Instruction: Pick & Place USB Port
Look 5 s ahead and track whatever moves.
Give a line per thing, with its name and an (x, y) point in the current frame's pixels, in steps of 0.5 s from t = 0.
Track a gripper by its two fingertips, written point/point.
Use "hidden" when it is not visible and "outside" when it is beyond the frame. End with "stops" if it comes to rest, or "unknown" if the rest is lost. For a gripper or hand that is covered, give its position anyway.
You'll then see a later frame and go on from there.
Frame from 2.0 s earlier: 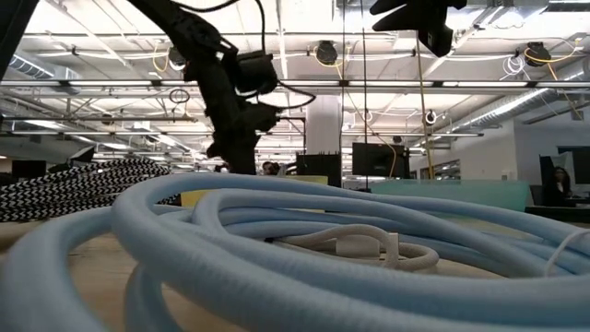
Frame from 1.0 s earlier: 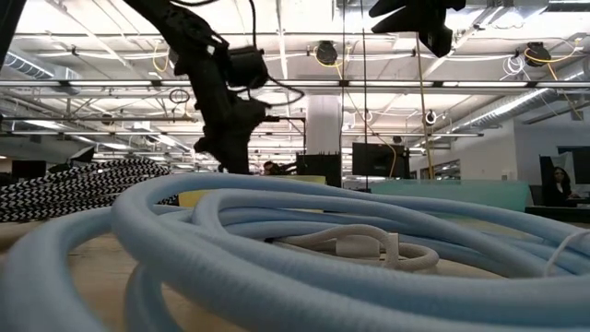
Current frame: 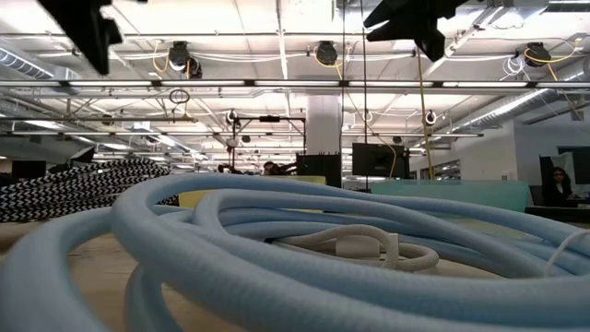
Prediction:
thin black cable bundle: hidden hidden hidden hidden (168, 104) (244, 7) (273, 1) (327, 28) (435, 99) (471, 151) hidden
robot's left gripper: (103, 79)/(96, 70) (63, 169)/(52, 167) (78, 202)/(65, 202) (73, 226)/(71, 227) (165, 85)/(166, 84) outside outside outside outside (223, 7)/outside (220, 16)/(221, 6)
robot's right gripper: (362, 15)/(365, 27) (363, 13)/(366, 26) (363, 13)/(366, 26) (363, 13)/(366, 26) outside/(348, 3) outside outside outside (422, 79)/(422, 79) (444, 148)/(444, 148) (423, 153)/(419, 150)

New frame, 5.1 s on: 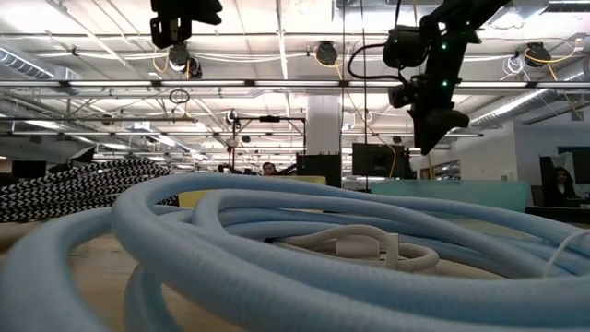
robot's left gripper: (218, 22)/(218, 12) (206, 35)/(206, 26) (203, 33)/(203, 23) (196, 34)/(196, 24) (187, 32)/(187, 22) (185, 37)/(185, 27) (183, 42)/(183, 33) (102, 65)/(99, 56) (66, 131)/(64, 129) (46, 184)/(52, 183) (53, 224)/(59, 230)
robot's right gripper: (424, 151)/(419, 146) (420, 130)/(417, 129) (419, 163)/(415, 162) (401, 171)/(399, 168) (404, 189)/(402, 186) (428, 184)/(428, 183) (445, 189)/(442, 185) (420, 122)/(422, 115) (395, 7)/(401, 27) outside outside

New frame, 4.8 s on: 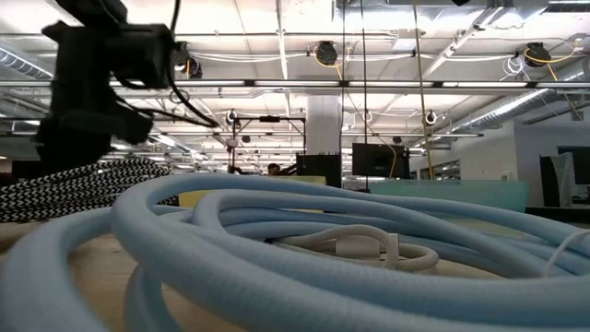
beige coiled cable: hidden hidden hidden hidden (246, 164) (240, 163) (231, 166) hidden hidden hidden hidden
robot's left gripper: (57, 202)/(67, 205) (66, 216)/(68, 217) (206, 123)/(210, 121) (225, 167)/(229, 165) (219, 182)/(225, 180) (213, 155)/(221, 153) (208, 158)/(216, 157) (209, 159)/(219, 157) (202, 161)/(229, 158) (267, 68)/(279, 40) (143, 26)/outside

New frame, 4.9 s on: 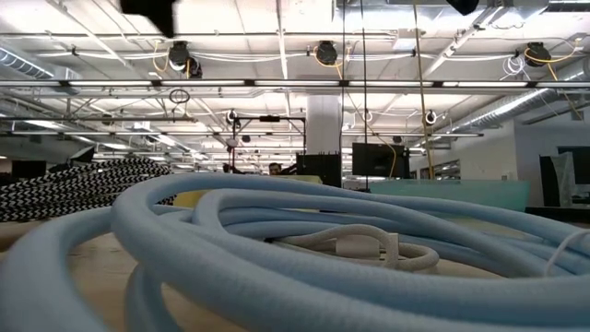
black-and-white braided cable: (78, 190) (78, 190) (78, 190) (77, 192) hidden hidden hidden hidden hidden hidden (406, 62)
robot's left gripper: (168, 36)/outside (28, 63)/(0, 20) outside outside (51, 68)/(51, 66) outside outside outside outside outside outside
robot's right gripper: outside outside outside outside outside outside outside outside outside outside (387, 23)/(388, 27)

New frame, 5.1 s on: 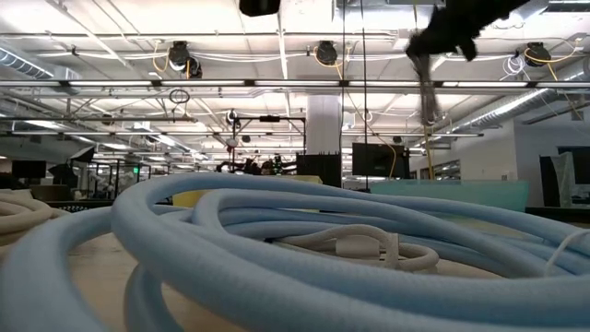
black-and-white braided cable: (426, 85) (427, 123) (427, 162) hidden hidden hidden hidden hidden hidden hidden hidden
cream looped cable: (17, 219) (17, 219) (17, 219) (17, 219) (17, 219) (17, 219) (17, 219) (19, 219) (21, 222) (11, 232) (11, 233)
robot's left gripper: outside outside outside outside (105, 57)/(104, 42) outside outside outside outside outside (16, 121)/outside
robot's right gripper: (405, 49)/(406, 51) (431, 121)/(429, 120) (427, 141)/(424, 139) (429, 137)/(422, 126) (415, 38)/(415, 52) (426, 7)/(422, 34) (407, 5)/(405, 32) outside/(407, 29) outside/(401, 19) outside/(401, 20) outside/(404, 23)

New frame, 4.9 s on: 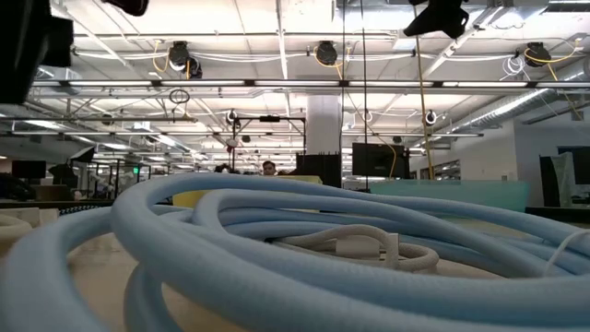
cream looped cable: (11, 232) (11, 234) (9, 236) (70, 174) (131, 111) (221, 82) (264, 122) (274, 153) (272, 161) (277, 167) hidden
light blue coiled cable: (309, 263) (309, 263) (309, 263) (346, 260) (383, 258) (406, 256) stops
white USB cable bundle: (355, 250) (355, 250) (355, 250) (339, 252) (323, 255) (313, 256) stops
robot's left gripper: (12, 101)/outside outside outside (52, 191)/(51, 191) (120, 101)/(120, 101) (202, 78)/(203, 78) (250, 113)/(250, 112) (263, 155)/(264, 154) (249, 159)/(249, 159) (257, 155)/(261, 154) (264, 152)/(268, 150)
robot's right gripper: outside/(403, 23) outside/(403, 25) outside/(402, 23) outside/(402, 23) outside/(402, 23) outside/(394, 17) outside/(386, 30) outside/(381, 25) stops

